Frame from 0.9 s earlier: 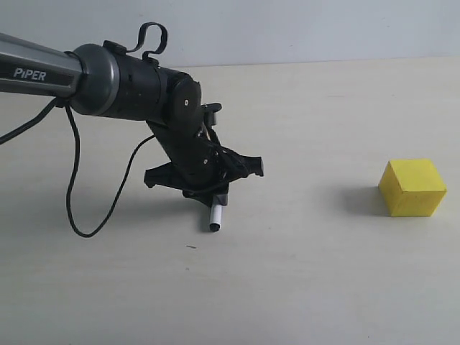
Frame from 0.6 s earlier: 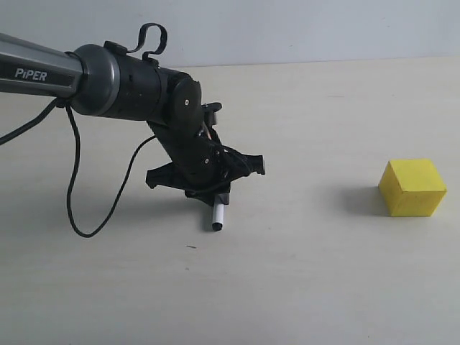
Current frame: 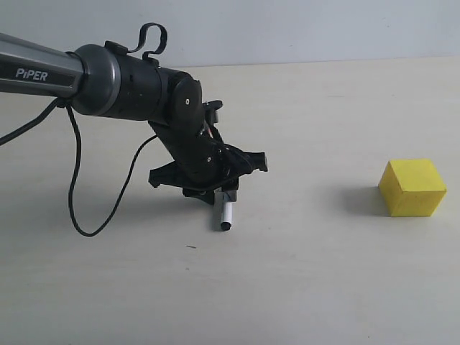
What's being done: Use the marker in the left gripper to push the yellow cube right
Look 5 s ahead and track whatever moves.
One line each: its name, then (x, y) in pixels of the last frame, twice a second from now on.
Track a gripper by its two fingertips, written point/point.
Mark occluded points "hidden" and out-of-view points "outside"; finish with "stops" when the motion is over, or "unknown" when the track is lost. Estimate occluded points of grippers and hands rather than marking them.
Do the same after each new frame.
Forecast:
robot's left gripper: (212, 203)/(236, 201) (212, 202)/(236, 200) (212, 200)/(236, 197) (210, 183)/(234, 181) (198, 121)/(198, 121) (151, 95)/(152, 95) (140, 109)/(141, 109) outside outside outside outside

